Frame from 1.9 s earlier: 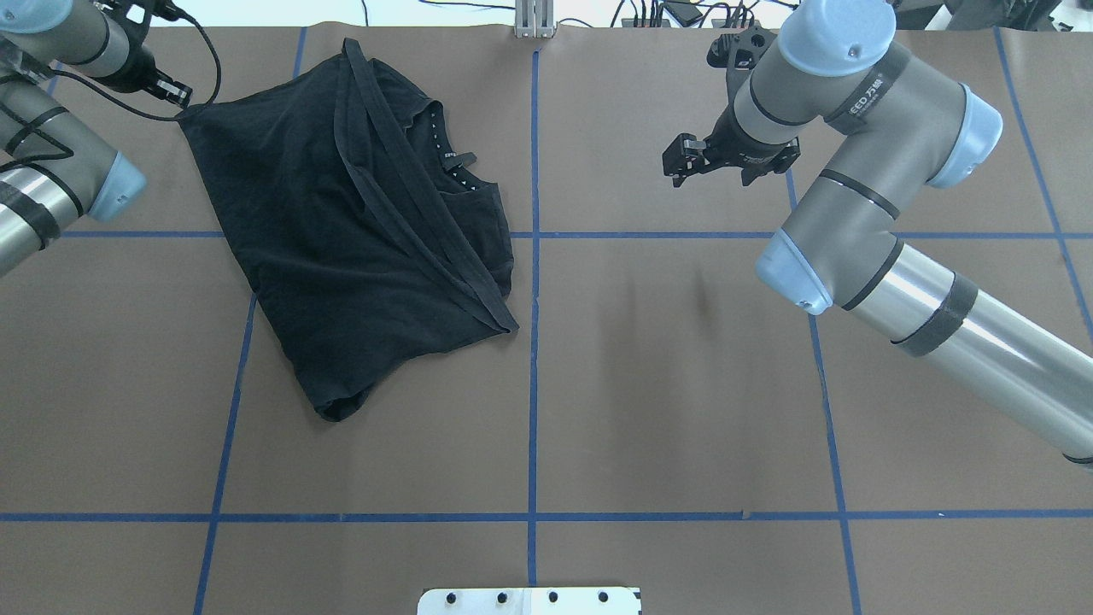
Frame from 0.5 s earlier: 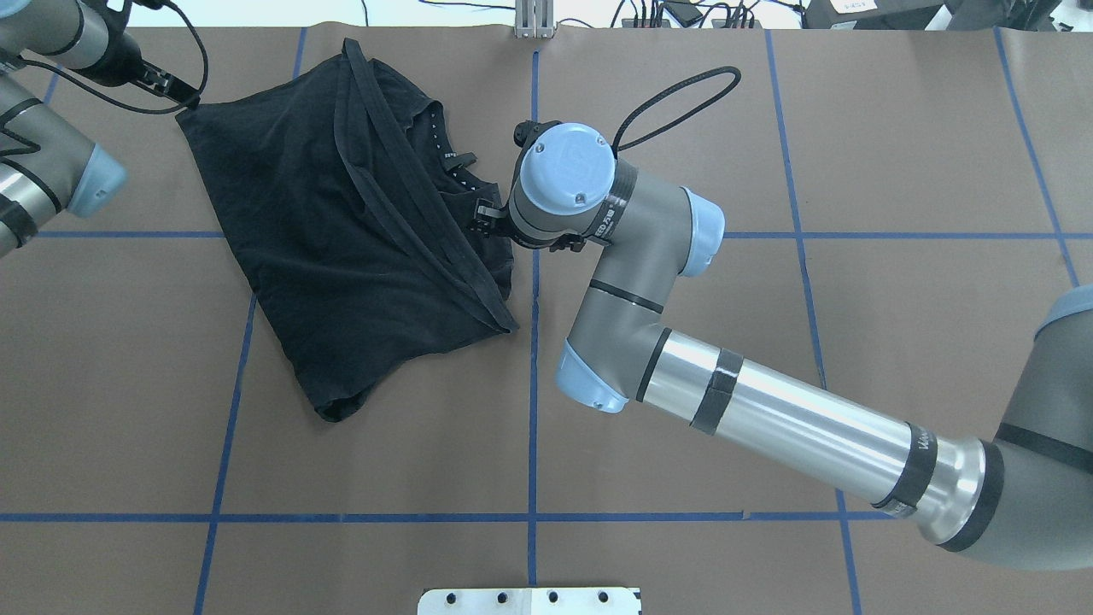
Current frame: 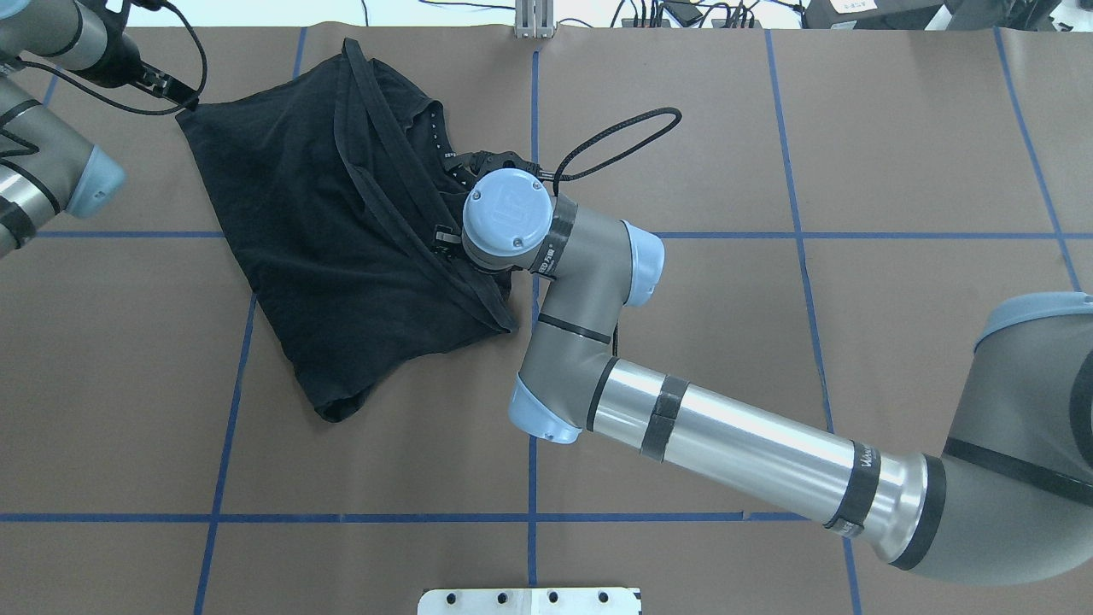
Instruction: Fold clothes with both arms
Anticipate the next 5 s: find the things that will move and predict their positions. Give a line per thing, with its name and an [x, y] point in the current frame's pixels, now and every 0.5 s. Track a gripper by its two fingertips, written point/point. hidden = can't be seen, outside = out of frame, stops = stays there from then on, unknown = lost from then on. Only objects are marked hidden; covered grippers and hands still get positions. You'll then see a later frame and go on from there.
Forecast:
black shirt: [350, 226] [350, 226] [350, 226] [354, 234] [380, 280] [411, 326] [422, 342] stops
robot's right gripper: [455, 253]/[510, 264] [454, 268]/[505, 277] [467, 272]/[495, 277] [478, 275]/[480, 276] [492, 343]/[495, 343] [512, 423]/[515, 423] [513, 441]/[517, 442] [510, 408]/[563, 407] [449, 352]/[517, 343] [404, 310]/[466, 299] [425, 305]/[462, 294]

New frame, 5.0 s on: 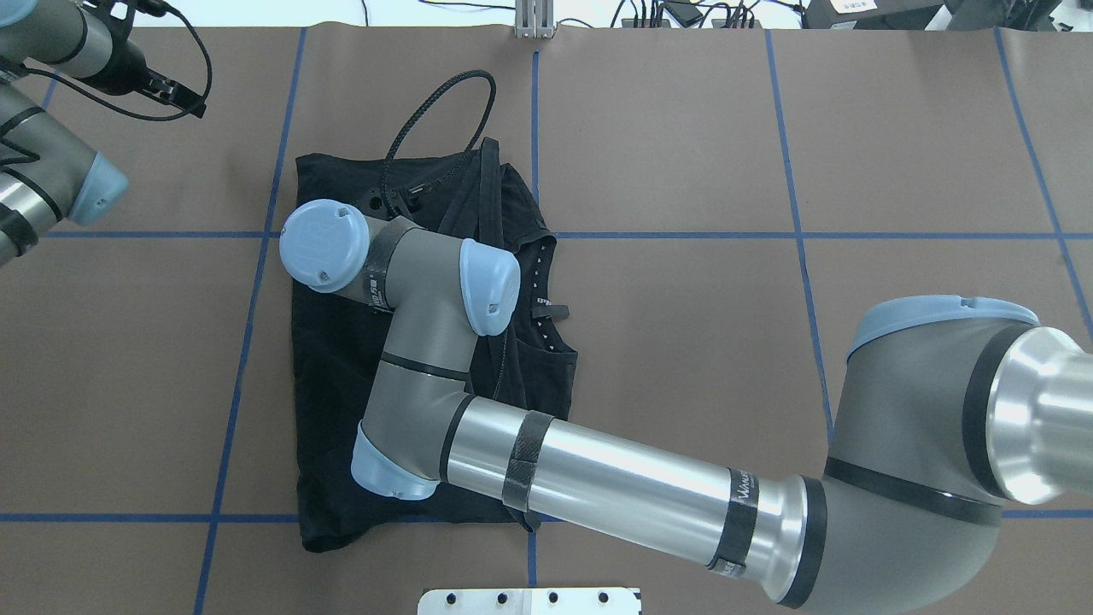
robot's right gripper: [426, 305]/[463, 294] [436, 304]/[457, 296] [449, 292]/[450, 292] [473, 271]/[473, 271] [540, 298]/[540, 298] [528, 291]/[569, 277] [487, 313]/[551, 296] [466, 398]/[530, 380] [479, 418]/[538, 394] [491, 415]/[547, 386] [518, 417]/[574, 382]

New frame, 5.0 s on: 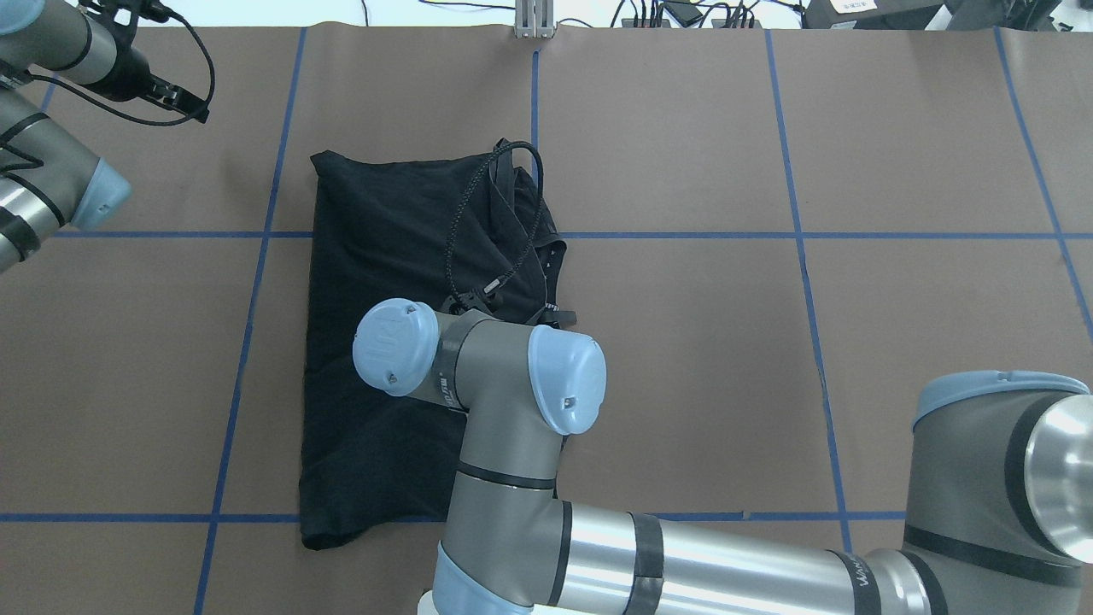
robot's right gripper: [522, 418]/[577, 383] [509, 417]/[566, 385] [473, 406]/[530, 384] [491, 405]/[528, 391] [505, 403]/[530, 393] [513, 400]/[531, 391] [524, 395]/[524, 395] [560, 401]/[560, 400] [571, 415]/[588, 407] [533, 430]/[592, 408] [511, 455]/[576, 437]

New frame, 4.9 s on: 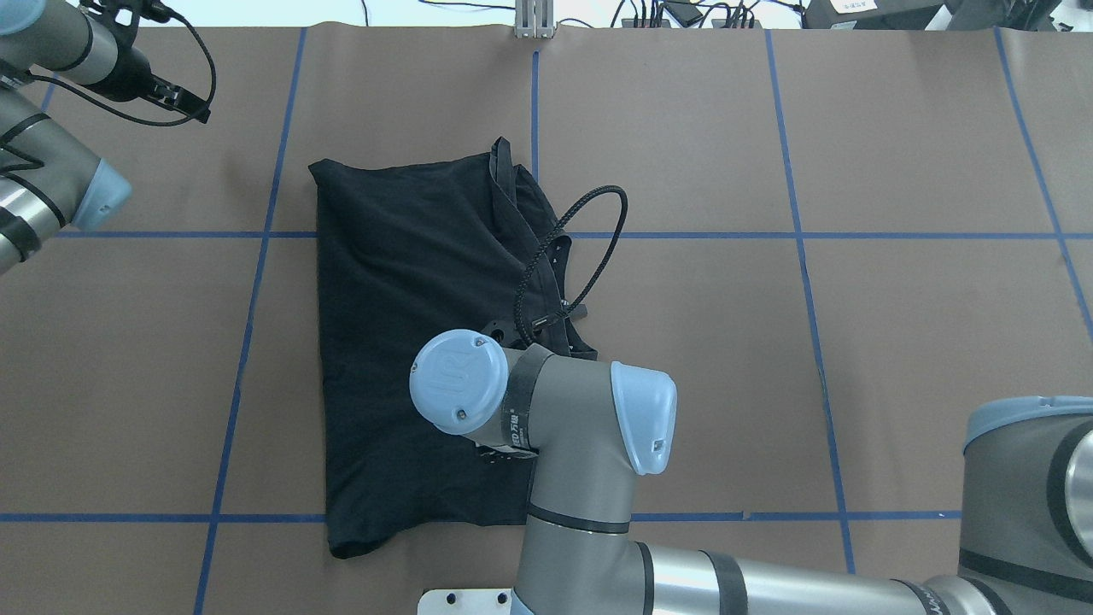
robot's left gripper: [152, 94]/[205, 117] [152, 95]/[205, 117] [152, 94]/[205, 116] [154, 92]/[207, 115] [174, 94]/[228, 109] [214, 141]/[268, 141] [242, 243]/[296, 233] [277, 363]/[332, 341] [303, 476]/[360, 452] [304, 528]/[362, 507] [322, 540]/[359, 528]
robot's right gripper: [518, 454]/[583, 435] [499, 449]/[563, 432] [521, 431]/[582, 408] [559, 433]/[620, 404] [570, 389]/[636, 364] [568, 335]/[637, 322] [613, 339]/[681, 343] [608, 348]/[674, 367] [602, 353]/[668, 373] [600, 357]/[667, 377] [598, 361]/[664, 380]

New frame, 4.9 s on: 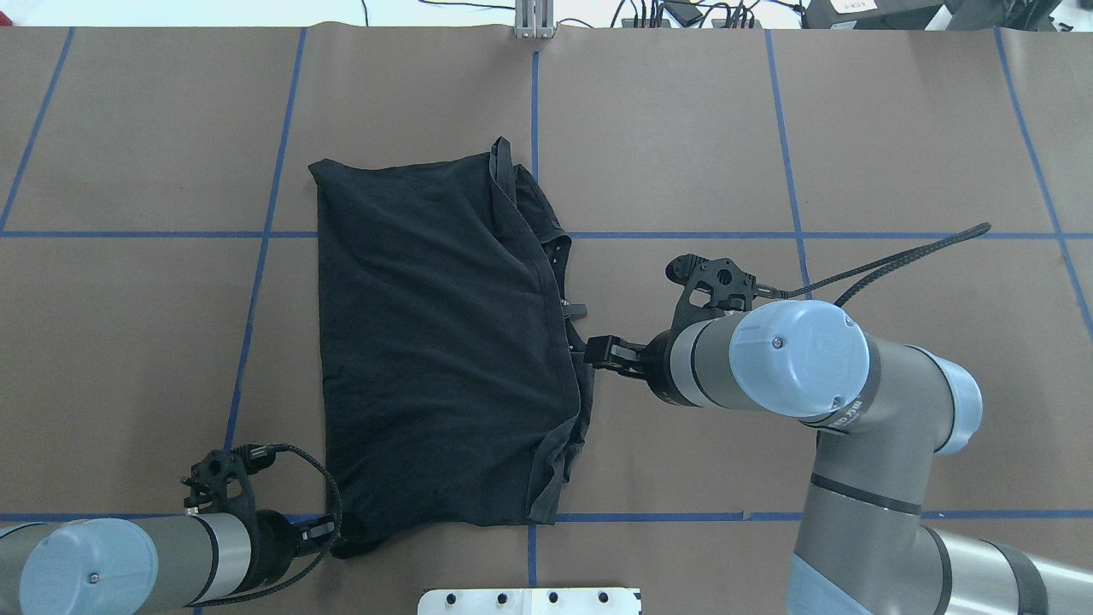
black shirt: [446, 347] [446, 347] [446, 347] [446, 347] [446, 347] [446, 347] [447, 346] [455, 360] [484, 409] [496, 419] [491, 388]
robot's left gripper: [318, 540]/[360, 526] [341, 536]/[345, 535] [343, 536]/[345, 535] [345, 536]/[347, 535] [346, 536]/[348, 535] [346, 536]/[348, 535] [346, 536]/[348, 535] [349, 545]/[351, 544] [349, 588]/[352, 587] [343, 573]/[346, 573] [382, 443]/[384, 442]
robot's right gripper: [599, 361]/[665, 380] [596, 364]/[663, 383] [578, 399]/[644, 416] [539, 409]/[600, 430] [534, 423]/[594, 444] [540, 435]/[586, 451] [558, 442]/[565, 444] [573, 428]/[576, 429] [621, 492]/[625, 493] [639, 491]/[643, 492] [587, 382]/[591, 383]

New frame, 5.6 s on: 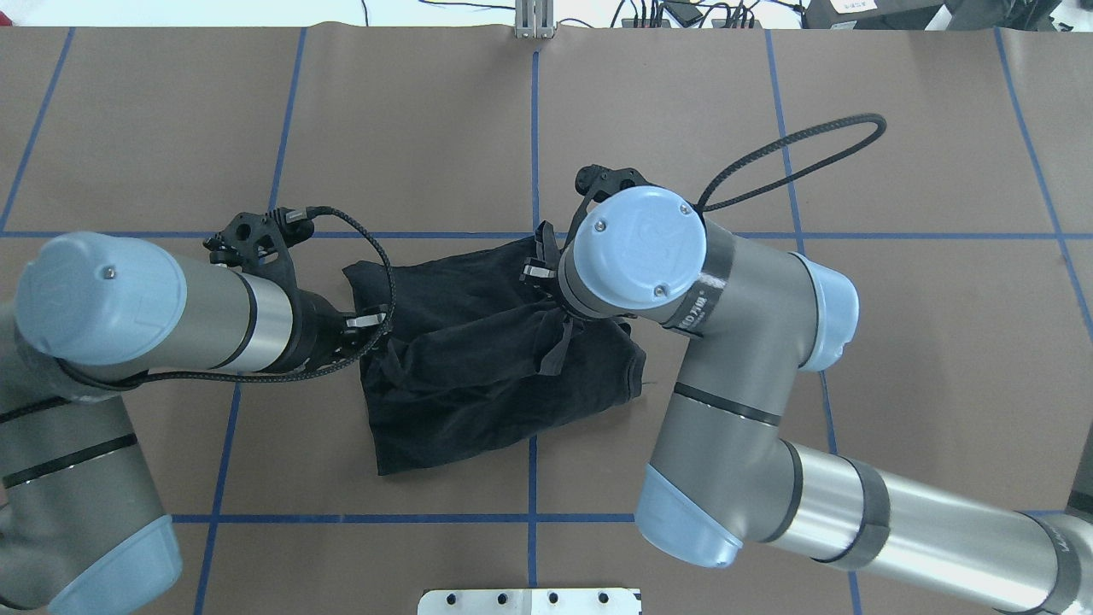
black shirt: [490, 352] [489, 329] [485, 308] [483, 296] stops
robot's left gripper: [377, 315]/[380, 314] [368, 268]/[371, 268] [356, 253]/[360, 253] [304, 214]/[359, 216] [289, 202]/[351, 207] stops
robot's right gripper: [562, 273]/[566, 275] [555, 234]/[559, 235] [556, 210]/[559, 211] [542, 164]/[585, 175] [495, 206]/[560, 218] [519, 270]/[537, 270] [539, 259]/[539, 259] [561, 205]/[561, 205] [537, 188]/[537, 188] [495, 235]/[540, 230] [492, 259]/[547, 251]

